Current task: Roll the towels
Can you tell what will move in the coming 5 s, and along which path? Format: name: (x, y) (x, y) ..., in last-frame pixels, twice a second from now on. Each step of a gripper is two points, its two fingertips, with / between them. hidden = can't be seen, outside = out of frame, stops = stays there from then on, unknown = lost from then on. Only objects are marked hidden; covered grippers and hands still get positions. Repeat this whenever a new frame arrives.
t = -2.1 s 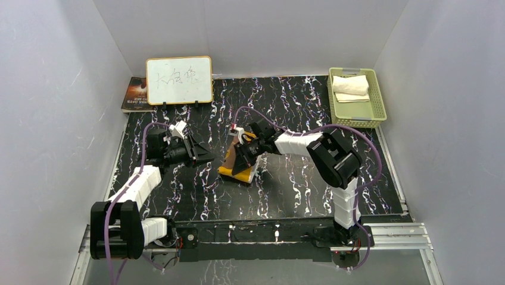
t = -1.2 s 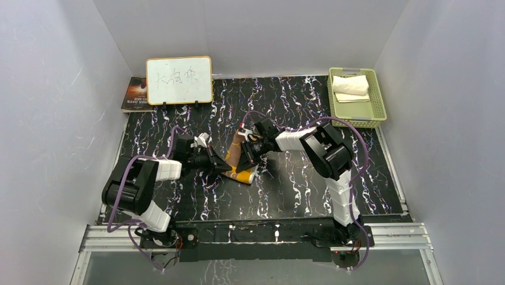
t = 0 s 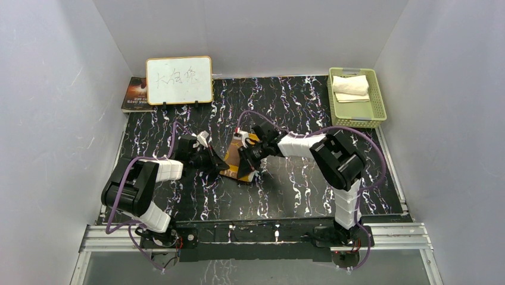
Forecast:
orange and brown towel: (241, 157) (241, 157) (241, 156) (241, 156) (241, 156) (241, 156) (241, 156) (239, 167) (237, 173) (237, 171) (238, 169)
robot's left gripper: (227, 166)/(228, 166) (227, 167)/(228, 166) (227, 167)/(227, 166) (226, 166)/(227, 166) (227, 167)/(227, 166) (227, 167)/(228, 167) (227, 167)/(228, 166) (213, 142)/(220, 139) (214, 153)/(221, 150) (218, 159)/(224, 156) (222, 166)/(226, 163)
robot's right gripper: (236, 177)/(237, 176) (239, 182)/(240, 181) (225, 178)/(237, 158) (236, 187)/(242, 170) (236, 189)/(238, 177) (231, 183)/(234, 171) (234, 178)/(234, 177) (233, 190)/(233, 188) (231, 188)/(232, 187) (235, 180)/(236, 180) (236, 177)/(237, 178)

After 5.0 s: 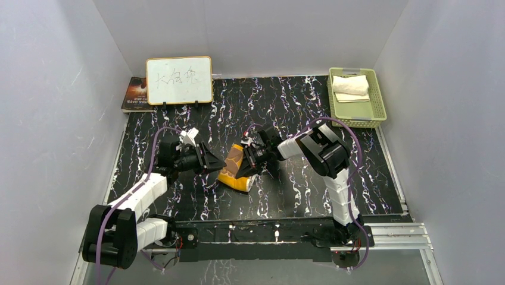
robot's left gripper: (222, 166)/(226, 164) (226, 177)/(228, 174) (232, 169)/(234, 166) (234, 172)/(236, 169) stops
robot's right gripper: (236, 177)/(237, 178) (236, 176)/(237, 177) (237, 176)/(238, 176) (237, 176)/(238, 177) (239, 166)/(245, 166) (237, 169)/(237, 169) (238, 187)/(238, 187) (241, 192)/(242, 192) (214, 195)/(220, 179) (235, 191)/(240, 172) (237, 187)/(239, 176)

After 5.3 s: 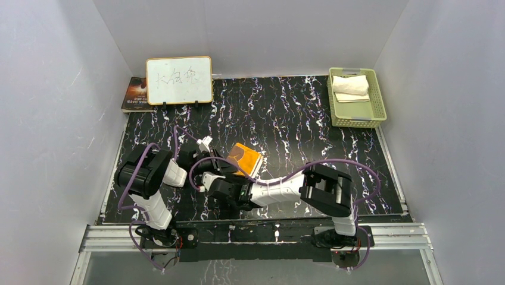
orange and brown towel: (241, 165) (239, 171) (238, 176) (241, 173) (244, 170) hidden hidden (244, 167) stops
robot's left gripper: (236, 170)/(237, 169) (229, 161)/(233, 157) (212, 146)/(217, 142) (220, 164)/(223, 160) (234, 167)/(237, 162) (237, 163)/(239, 159) (235, 164)/(239, 161) (236, 164)/(239, 161) (237, 164)/(240, 161) (230, 155)/(233, 151) (219, 138)/(224, 135)
robot's right gripper: (238, 183)/(240, 176) (237, 179)/(238, 176) (237, 183)/(238, 182) (240, 178)/(242, 178) (242, 177)/(243, 177) (241, 174)/(248, 174) (229, 176)/(238, 162) (238, 184)/(244, 170) (241, 185)/(246, 174) (244, 178)/(247, 174) (245, 176)/(248, 174)

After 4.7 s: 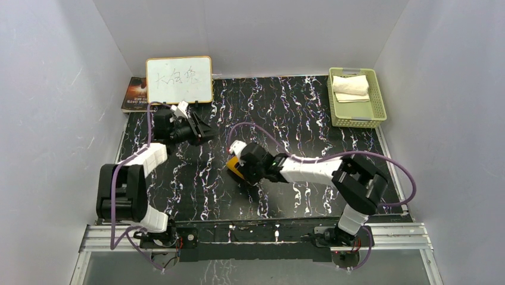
orange and brown towel: (242, 170) (247, 170) (253, 169) (253, 169) (253, 169) (255, 169) (255, 169) (254, 170) (253, 170) (253, 169) (265, 153)
robot's left gripper: (215, 137)/(220, 132) (228, 145)/(232, 141) (244, 152)/(248, 148) (250, 153)/(253, 149) (251, 142)/(255, 139) (251, 159)/(255, 155) (251, 158)/(256, 155) (251, 159)/(255, 156) (252, 159)/(256, 155) (253, 158)/(257, 155) (251, 154)/(255, 150)
robot's right gripper: (246, 178)/(249, 174) (248, 174)/(250, 173) (256, 172)/(258, 173) (256, 172)/(258, 173) (256, 172)/(258, 173) (255, 170)/(259, 173) (261, 155)/(273, 151) (250, 180)/(262, 166) (254, 179)/(265, 164) (258, 175)/(268, 164) (260, 170)/(264, 166)

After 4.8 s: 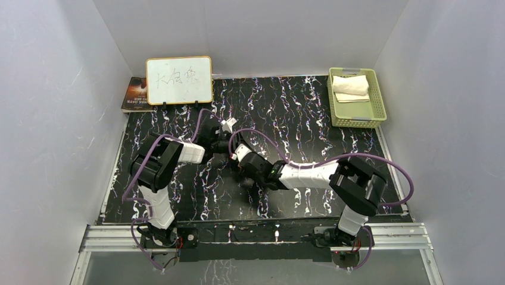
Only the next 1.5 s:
orange and brown towel: (253, 169) (288, 121) (323, 88) hidden
robot's left gripper: (253, 158)/(258, 154) (221, 117)/(226, 112) (219, 135)/(224, 129) (219, 138)/(224, 133)
robot's right gripper: (260, 173)/(264, 168) (272, 140)/(277, 139) (326, 87)/(327, 93) (353, 88)/(351, 94)

